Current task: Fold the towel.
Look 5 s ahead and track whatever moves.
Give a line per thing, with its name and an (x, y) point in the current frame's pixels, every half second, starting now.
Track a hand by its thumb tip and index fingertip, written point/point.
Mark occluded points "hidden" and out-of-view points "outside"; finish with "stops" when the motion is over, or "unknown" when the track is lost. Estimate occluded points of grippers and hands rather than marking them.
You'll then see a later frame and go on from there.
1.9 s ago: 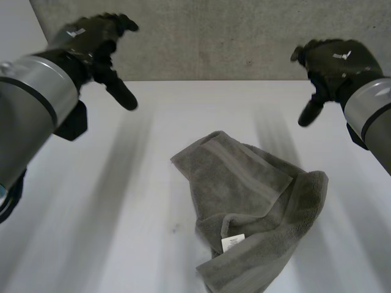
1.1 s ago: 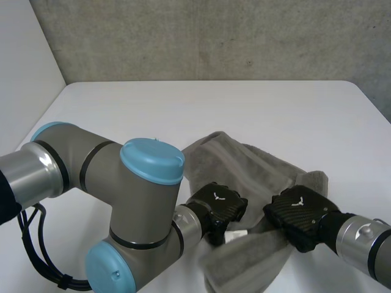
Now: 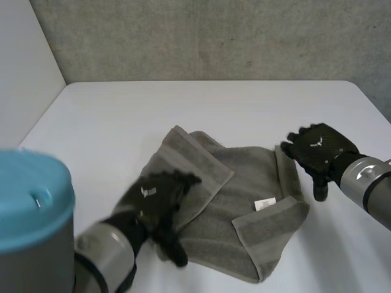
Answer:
grey towel: (223, 206) (223, 206) (225, 206) (223, 198) (222, 194) (222, 194) (223, 194) (224, 195) (225, 173) (227, 119) (214, 132)
left robot hand: (182, 262)/(199, 181) (201, 191)/(233, 143) (224, 178)/(243, 164) (218, 160)/(232, 149) (203, 154)/(215, 144) (187, 160)/(201, 150) (191, 172)/(212, 152) (202, 189)/(224, 162) (182, 151)/(198, 132) (118, 59)/(128, 46) (87, 58)/(93, 44)
right robot hand: (320, 198)/(283, 146) (278, 266)/(232, 217) (269, 227)/(253, 207) (281, 213)/(266, 195) (291, 201)/(278, 185) (295, 196)/(283, 181) (294, 199)/(282, 183) (294, 201)/(282, 185) (313, 163)/(301, 147) (358, 66)/(348, 52) (361, 58)/(347, 43)

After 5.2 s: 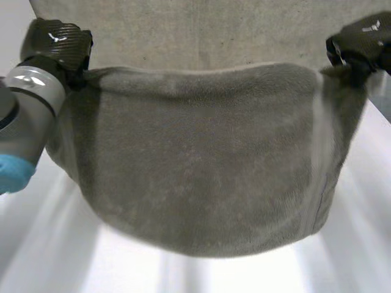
grey towel: (205, 155) (182, 67) (197, 153) (197, 152) (200, 146) (206, 153) (212, 163) (212, 167) (209, 167) (247, 172) (248, 175)
left robot hand: (84, 82)/(89, 66) (78, 68)/(85, 53) (96, 174)/(103, 160) (95, 172)/(103, 158) (100, 173)/(105, 158) (104, 163)/(109, 148) (106, 150)/(113, 135) (109, 155)/(116, 125) (111, 171)/(119, 118) (113, 177)/(119, 114) (113, 175)/(118, 112)
right robot hand: (351, 78)/(334, 63) (312, 68)/(301, 54) (294, 188)/(276, 159) (291, 183)/(276, 164) (315, 172)/(305, 156) (324, 160)/(312, 143) (327, 149)/(313, 130) (328, 159)/(313, 134) (329, 182)/(312, 148) outside (181, 189)/(167, 173)

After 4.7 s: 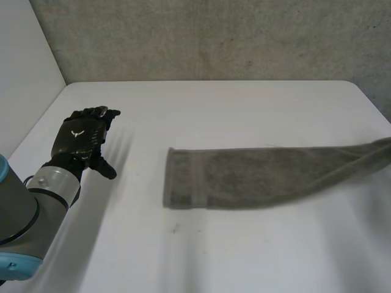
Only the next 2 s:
grey towel: (273, 175) (232, 176) (230, 176) (219, 176) (208, 176)
left robot hand: (114, 176)/(119, 112) (113, 175)/(118, 112) (118, 176)/(125, 112) (142, 172)/(148, 110) (165, 169)/(170, 109)
right robot hand: outside (181, 189)/(167, 173) (290, 195)/(268, 148) (266, 187)/(247, 136) (242, 179)/(227, 125)

